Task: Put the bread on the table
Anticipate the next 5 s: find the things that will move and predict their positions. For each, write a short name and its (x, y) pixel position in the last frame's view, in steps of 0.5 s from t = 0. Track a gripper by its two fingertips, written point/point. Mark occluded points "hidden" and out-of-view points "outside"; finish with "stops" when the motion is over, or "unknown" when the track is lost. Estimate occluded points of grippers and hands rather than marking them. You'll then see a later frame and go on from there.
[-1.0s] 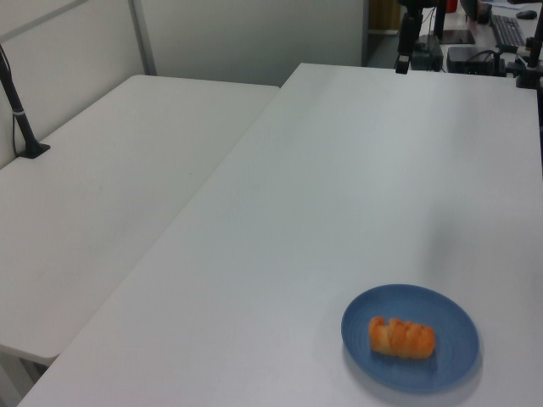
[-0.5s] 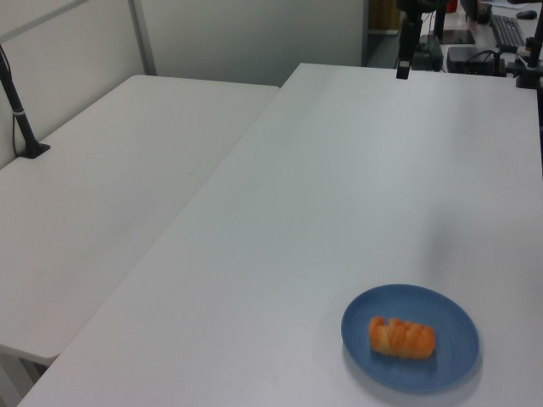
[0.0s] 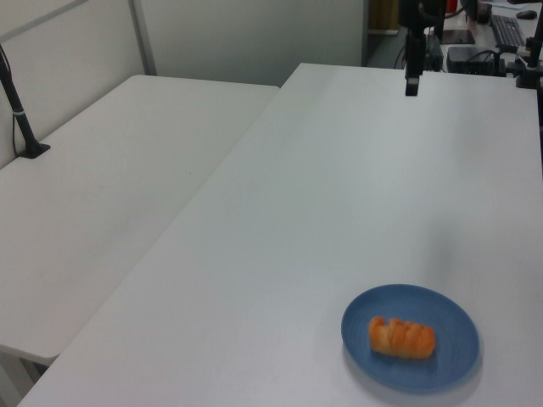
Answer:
golden bread roll: (401, 338) (401, 338) (401, 338) (401, 338) (401, 338) (401, 338) (401, 335) (393, 313) (385, 228) (394, 150) (423, 109)
gripper: (411, 81)/(411, 97) (418, 129)/(426, 149) (424, 198)/(432, 225) (407, 266)/(410, 299) (405, 299)/(405, 335) (405, 316)/(405, 353) (405, 329)/(405, 350) (397, 318)/(396, 332) (388, 236)/(385, 248) (396, 146)/(394, 154) (427, 106)/(427, 113)

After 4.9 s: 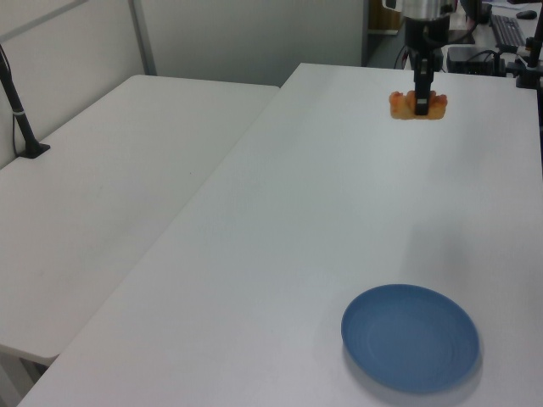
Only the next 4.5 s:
golden bread roll: (417, 106) (439, 119) (434, 147) (428, 173) stops
gripper: (422, 107)/(421, 115) (445, 119)/(445, 125) (439, 148)/(439, 155) (433, 171)/(432, 178) (432, 171)/(431, 184) (434, 149)/(430, 167) (430, 94)/(417, 110) (417, 84)/(402, 100) (413, 78)/(396, 93) (403, 64)/(393, 78)

